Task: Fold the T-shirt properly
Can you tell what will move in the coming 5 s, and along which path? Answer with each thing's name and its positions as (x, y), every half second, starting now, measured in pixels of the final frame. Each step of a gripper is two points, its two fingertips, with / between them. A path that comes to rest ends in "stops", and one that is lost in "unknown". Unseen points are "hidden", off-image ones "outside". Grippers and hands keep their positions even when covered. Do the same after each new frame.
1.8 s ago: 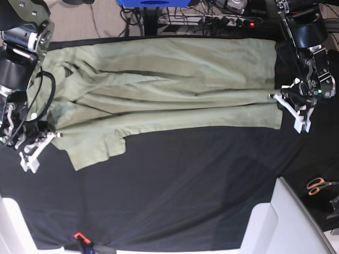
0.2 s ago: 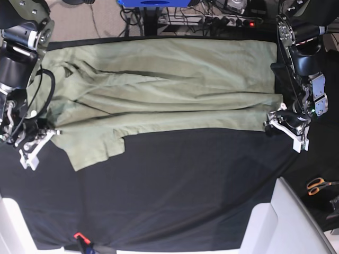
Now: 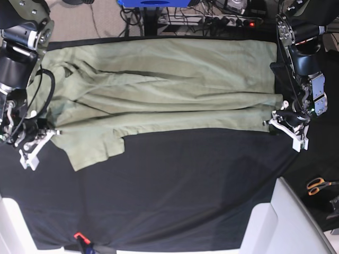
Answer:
light green T-shirt: (154, 93) (154, 93) (154, 99) (155, 103) (153, 102) (152, 102) (151, 102) (150, 102) (148, 98) (148, 91) (148, 86)
robot's left gripper: (276, 130)/(269, 131) (271, 134)/(271, 134) (280, 160)/(280, 160) (281, 161)/(280, 161) (278, 159)/(277, 159) (279, 157)/(278, 157) (278, 152)/(278, 152) (280, 154)/(279, 154) (278, 133)/(278, 133) (283, 120)/(282, 120) (289, 110)/(289, 110)
robot's right gripper: (52, 136)/(51, 136) (51, 140)/(51, 140) (52, 158)/(52, 158) (57, 176)/(57, 176) (66, 165)/(66, 165) (68, 169)/(67, 169) (64, 170)/(63, 170) (63, 182)/(63, 182) (59, 154)/(59, 154) (58, 141)/(58, 141) (49, 132)/(49, 132)

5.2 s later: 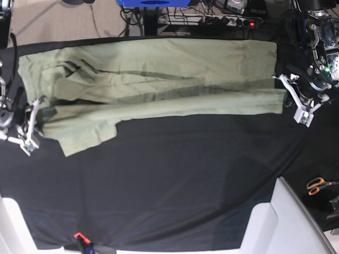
robot's left gripper: (288, 105)/(287, 104) (283, 93)/(282, 93) (273, 86)/(272, 86) (273, 86)/(272, 86) (273, 89)/(272, 89) (273, 89)/(272, 89) (272, 89)/(272, 89) (273, 92)/(272, 91) stops
robot's right gripper: (41, 132)/(40, 132) (45, 108)/(45, 108) (45, 99)/(44, 99) (37, 98)/(25, 104) (59, 141)/(40, 152) (72, 136)/(55, 142) (66, 138)/(65, 138) (56, 132)/(55, 132) (43, 108)/(42, 109) (54, 65)/(54, 66) (52, 82)/(51, 83)

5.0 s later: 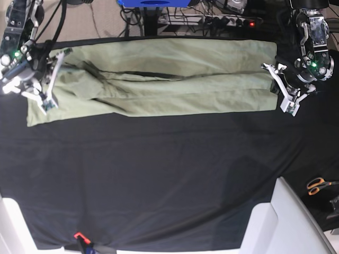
robot's left gripper: (274, 92)/(273, 92) (273, 91)/(272, 91) (262, 84)/(261, 83) (253, 79)/(243, 73) (300, 89)/(270, 76) (305, 80)/(275, 70) (305, 81)/(275, 71) (305, 81)/(275, 71) (303, 75)/(274, 66) (303, 79)/(274, 70) (303, 79)/(274, 70)
robot's right gripper: (52, 82)/(51, 83) (62, 89)/(58, 92) (69, 87)/(52, 95) (54, 87)/(37, 93) (79, 86)/(62, 96) (88, 78)/(72, 87) (72, 91)/(71, 91) (92, 100)/(91, 101) (79, 85)/(62, 96) (51, 108)/(32, 116) (65, 123)/(47, 127)

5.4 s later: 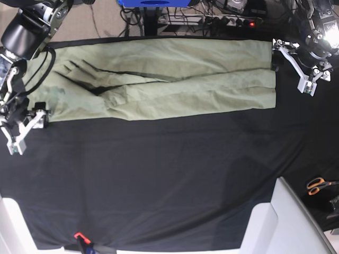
light green T-shirt: (149, 80) (149, 80) (147, 81) (146, 81) (146, 81) (146, 81) (146, 81) (146, 81) (161, 84) (151, 84) (140, 84)
robot's left gripper: (303, 78)/(274, 69) (303, 77)/(274, 69) (301, 73)/(273, 65) (303, 85)/(274, 77) (297, 82)/(296, 82) (293, 72)/(274, 78) (269, 82)/(253, 87) (262, 82)/(254, 86) (278, 96)/(276, 96) (263, 97)/(261, 96) (202, 98)/(200, 97)
robot's right gripper: (46, 128)/(29, 128) (49, 118)/(49, 118) (31, 125)/(30, 124) (23, 142)/(22, 142) (16, 125)/(15, 124) (29, 113)/(28, 113) (30, 113)/(29, 113) (31, 110)/(29, 110) stops

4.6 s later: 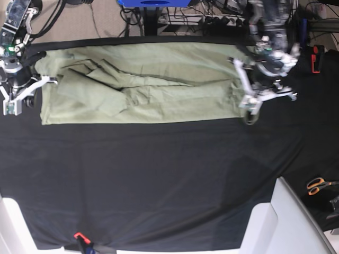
light green T-shirt: (148, 84) (138, 84) (133, 84) (132, 84) stops
robot's left gripper: (253, 97)/(251, 96) (188, 97)/(186, 96) (168, 90)/(166, 89) (166, 100)/(164, 98) (157, 93)/(155, 91) (157, 97)/(155, 96) (160, 100)/(151, 93) (119, 94)/(107, 78) (182, 112)/(182, 112) (268, 83)/(268, 83) (282, 79)/(281, 79)
robot's right gripper: (32, 108)/(31, 108) (32, 108)/(31, 108) (32, 108)/(31, 108) (32, 108)/(31, 108) (32, 108)/(31, 108) (32, 109)/(30, 108) (31, 109)/(30, 109) (31, 109)/(30, 109) (32, 110)/(31, 110) (32, 119)/(24, 112) (38, 103)/(28, 94)

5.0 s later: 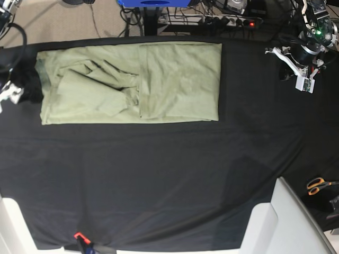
light green T-shirt: (129, 84) (129, 84) (129, 84) (130, 83) (123, 84) (117, 87) (127, 87) (136, 86) (141, 86) stops
robot's left gripper: (282, 79)/(281, 79) (281, 78)/(281, 78) (279, 72)/(279, 72) (280, 77)/(279, 77) (280, 76)/(279, 76) (280, 76)/(279, 76) (279, 79)/(279, 79) (278, 79)/(278, 79) (272, 79)/(272, 79) stops
robot's right gripper: (38, 103)/(28, 94) (63, 100)/(52, 92) (74, 94)/(66, 89) (73, 90)/(67, 87) (66, 93)/(64, 92) (42, 108)/(40, 106) (92, 100)/(89, 98) (118, 99)/(115, 99) (136, 93)/(133, 93) (127, 102)/(124, 102) (141, 102)/(129, 101)

